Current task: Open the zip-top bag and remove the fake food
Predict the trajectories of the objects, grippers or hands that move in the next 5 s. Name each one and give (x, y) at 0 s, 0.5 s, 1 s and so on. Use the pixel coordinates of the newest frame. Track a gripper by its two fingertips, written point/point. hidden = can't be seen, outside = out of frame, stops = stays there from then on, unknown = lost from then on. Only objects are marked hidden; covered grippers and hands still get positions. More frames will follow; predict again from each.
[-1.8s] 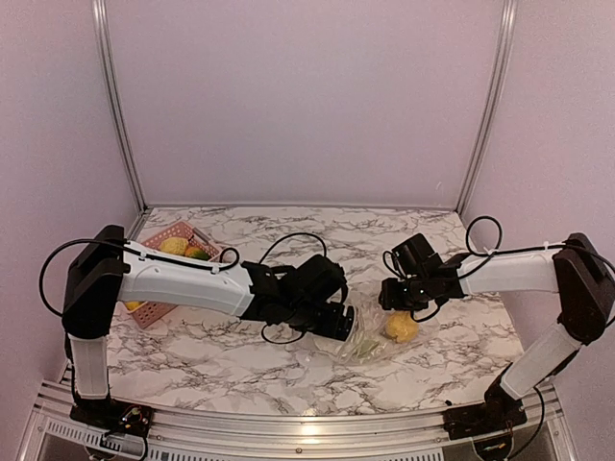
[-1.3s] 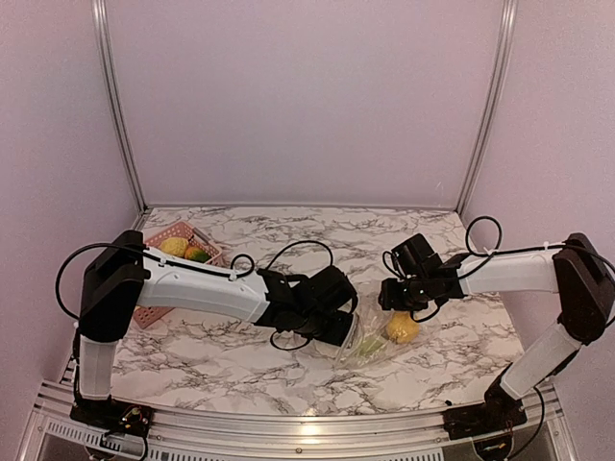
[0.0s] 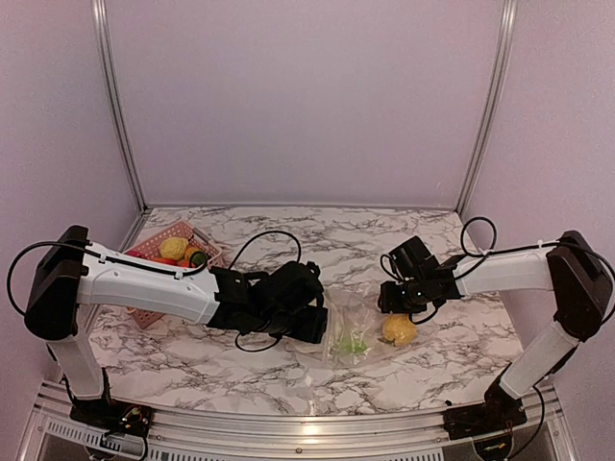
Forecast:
clear zip-top bag: (365, 326) (364, 324) (362, 324) (361, 325) (361, 325) (360, 325) (352, 326) stops
white toy cauliflower with green leaves: (317, 335) (316, 328) (314, 323) (312, 320) (298, 327) (279, 332) (263, 321) (236, 287) (203, 256) (186, 246) (186, 247)
robot's left gripper: (299, 319)/(327, 325) (298, 310)/(326, 319) (291, 307)/(319, 320) (296, 303)/(323, 318) (281, 309)/(307, 325) (264, 314)/(291, 328) (242, 304)/(272, 316) (212, 273)/(243, 276) (181, 246)/(210, 240) (165, 243)/(192, 233) (157, 241)/(191, 228)
robot's right gripper: (379, 303)/(396, 304) (378, 305)/(395, 305) (377, 306)/(395, 307) (378, 306)/(396, 306) (378, 306)/(395, 306) (377, 306)/(395, 306) (377, 306)/(395, 307) (375, 289)/(393, 290) (382, 272)/(400, 273) (393, 264)/(412, 266) (396, 263)/(416, 265)

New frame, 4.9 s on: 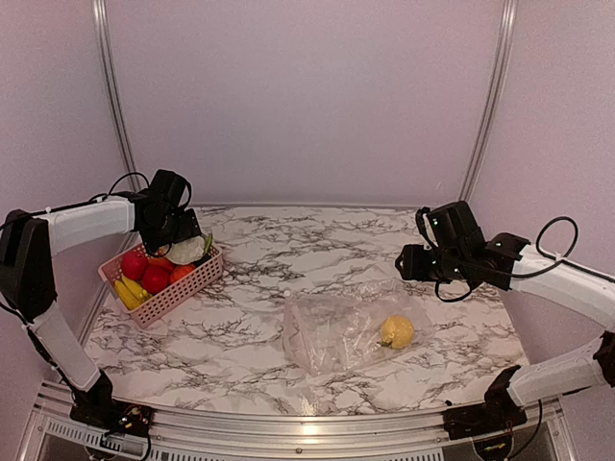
clear zip-top bag: (352, 328) (352, 328) (352, 328) (350, 327) (352, 314) (352, 299) (355, 297) (362, 309) (365, 311) (370, 312) (373, 311)
yellow toy fruit: (397, 331) (397, 331) (397, 331) (395, 331) (390, 313) (358, 308) (319, 305) (331, 302) (334, 302) stops
robot's left gripper: (159, 242)/(192, 230) (171, 252)/(207, 239) (216, 302)/(255, 293) (252, 335)/(292, 330) (282, 327)/(312, 321) (296, 327)/(317, 320) (300, 327)/(321, 319) (299, 327)/(321, 319) (302, 323)/(324, 315) (309, 318)/(331, 309) (313, 314)/(335, 305)
robot's right gripper: (396, 263)/(415, 265) (397, 267)/(416, 268) (405, 306)/(429, 308) (407, 315)/(423, 319) (409, 295)/(409, 295) (398, 267)/(398, 267) (402, 265)/(403, 265) (405, 272)/(425, 274) (409, 261)/(423, 262) (376, 267)/(385, 268) (357, 278)/(365, 279)

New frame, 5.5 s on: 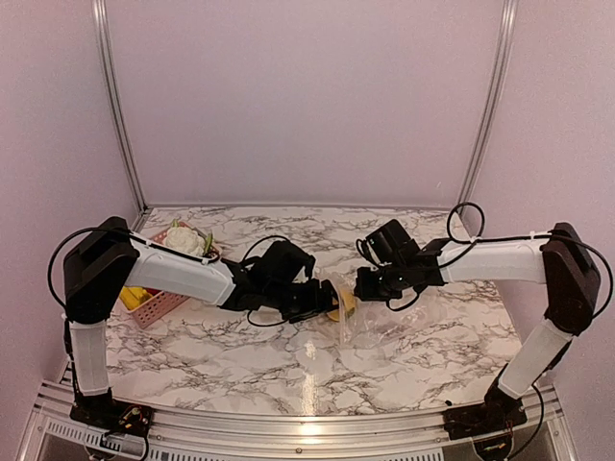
clear zip-top bag: (377, 312) (375, 315) (370, 317) (367, 318) (363, 319) stops
yellow toy fruit: (340, 304) (323, 308) (317, 310) (312, 311) (306, 306) (270, 291) hidden (154, 270) (135, 283) (133, 288) (132, 289)
robot's left gripper: (317, 312)/(342, 304) (310, 311)/(342, 303) (303, 313)/(337, 306) (303, 313)/(330, 307) (295, 308)/(322, 303) (262, 297)/(290, 291) (197, 269)/(223, 256) (150, 273)/(172, 254) (126, 286)/(143, 263) (120, 294)/(140, 267) (115, 292)/(138, 263)
robot's right gripper: (355, 292)/(362, 293) (344, 304)/(353, 304) (335, 305)/(350, 305) (332, 309)/(350, 309) (331, 309)/(350, 309) (333, 307)/(353, 307) (334, 283)/(354, 284) (338, 274)/(359, 275) (340, 271)/(361, 272) stops

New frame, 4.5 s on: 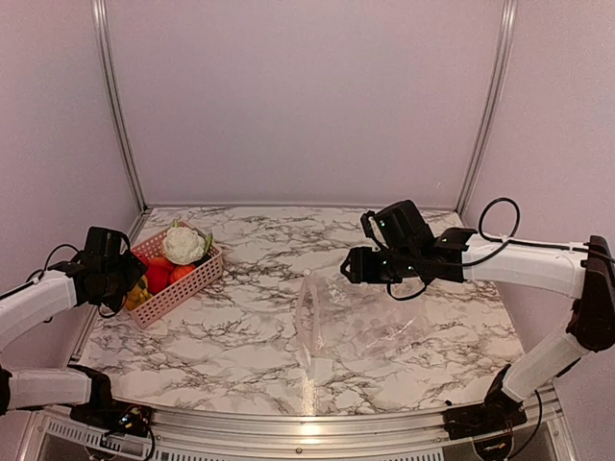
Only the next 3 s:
robot's left gripper: (120, 294)/(140, 266) (114, 292)/(138, 263) (127, 267)/(156, 241) (183, 242)/(221, 228) (231, 225)/(273, 220) (233, 217)/(275, 211) (231, 216)/(273, 209)
robot's right gripper: (342, 269)/(363, 271) (341, 269)/(364, 271) (337, 268)/(373, 270) (358, 248)/(394, 253) (403, 223)/(435, 235) (416, 215)/(447, 229) (416, 212)/(447, 225)

